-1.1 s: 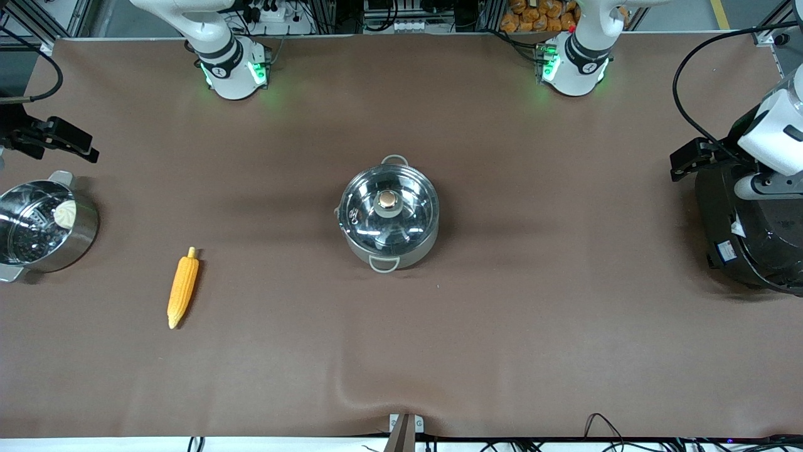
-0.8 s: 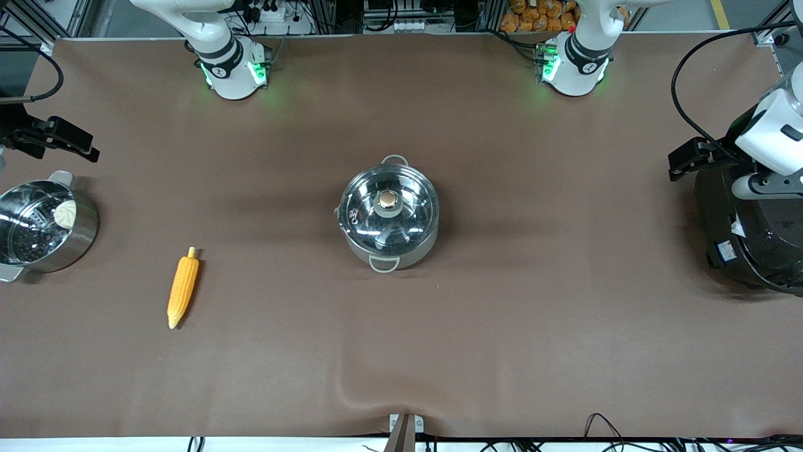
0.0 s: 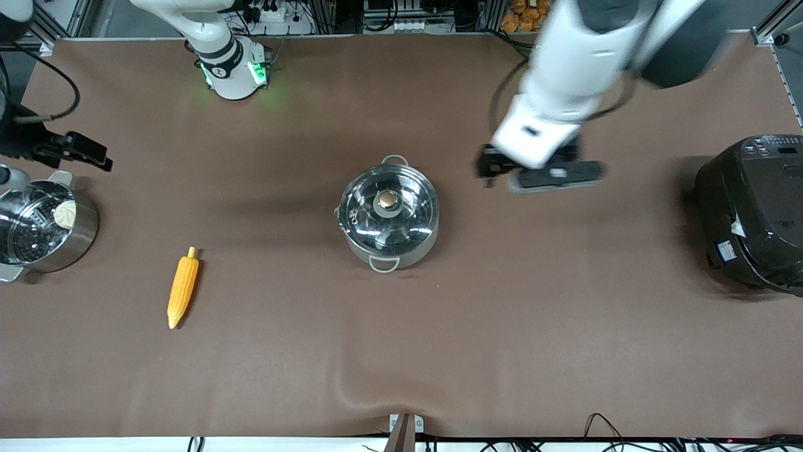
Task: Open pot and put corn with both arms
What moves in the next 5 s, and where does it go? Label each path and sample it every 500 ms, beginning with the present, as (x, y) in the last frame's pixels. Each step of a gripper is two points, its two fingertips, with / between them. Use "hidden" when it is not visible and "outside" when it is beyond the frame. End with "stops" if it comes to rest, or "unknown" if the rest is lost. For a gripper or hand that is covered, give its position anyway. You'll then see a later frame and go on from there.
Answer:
yellow corn cob: (183, 288) (183, 288) (183, 288) (183, 288) (183, 288) (183, 289) (181, 292) (180, 295) (217, 283) (277, 259) (351, 229)
glass pot lid with knob: (389, 208) (389, 208) (389, 208) (389, 208) (389, 208) (417, 213) (483, 225) (550, 236) (573, 244) stops
robot's left gripper: (488, 184)/(536, 178) (395, 209)/(434, 200) (372, 217)/(408, 206) (370, 207)/(401, 198) (378, 206)/(397, 200) (379, 206)/(397, 200) (430, 206)/(451, 198) (543, 232)/(566, 225) (579, 246)/(599, 241) (568, 247)/(586, 243) (574, 246)/(591, 242)
robot's right gripper: (61, 164)/(109, 167) (95, 200)/(137, 202) (131, 242)/(167, 245) (154, 254)/(187, 257) (163, 271)/(195, 273) (172, 273)/(203, 275) (178, 280)/(193, 279) (181, 285)/(188, 283) (213, 276)/(215, 275) (271, 248)/(272, 246) (339, 227)/(340, 225)

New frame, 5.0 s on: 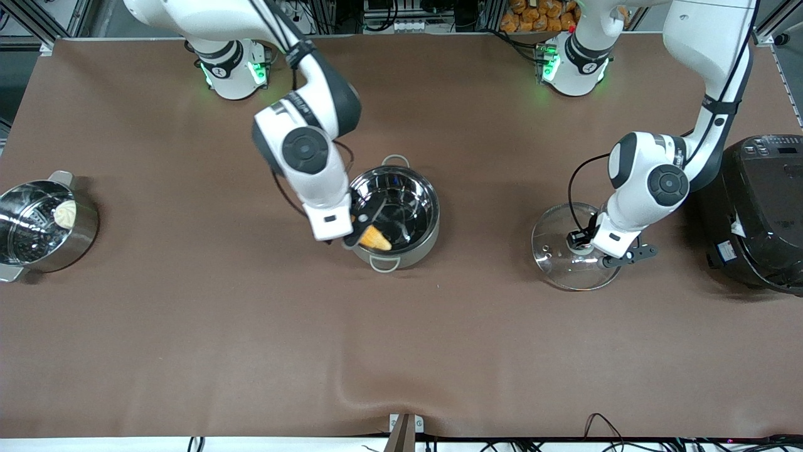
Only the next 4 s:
yellow corn cob: (356, 227) (385, 213) stops
robot's left gripper: (574, 246)/(590, 242) (569, 244)/(586, 239) (577, 255)/(609, 246) (618, 258)/(657, 245) (667, 237)/(710, 222) (685, 193)/(735, 182) (686, 179)/(738, 171) stops
robot's right gripper: (342, 225)/(343, 224) (372, 215)/(374, 213) (375, 215)/(383, 207) (366, 219)/(390, 198) (351, 219)/(381, 200) (293, 233)/(330, 219) (200, 259)/(239, 250) (136, 225)/(180, 219) (59, 170)/(105, 173)

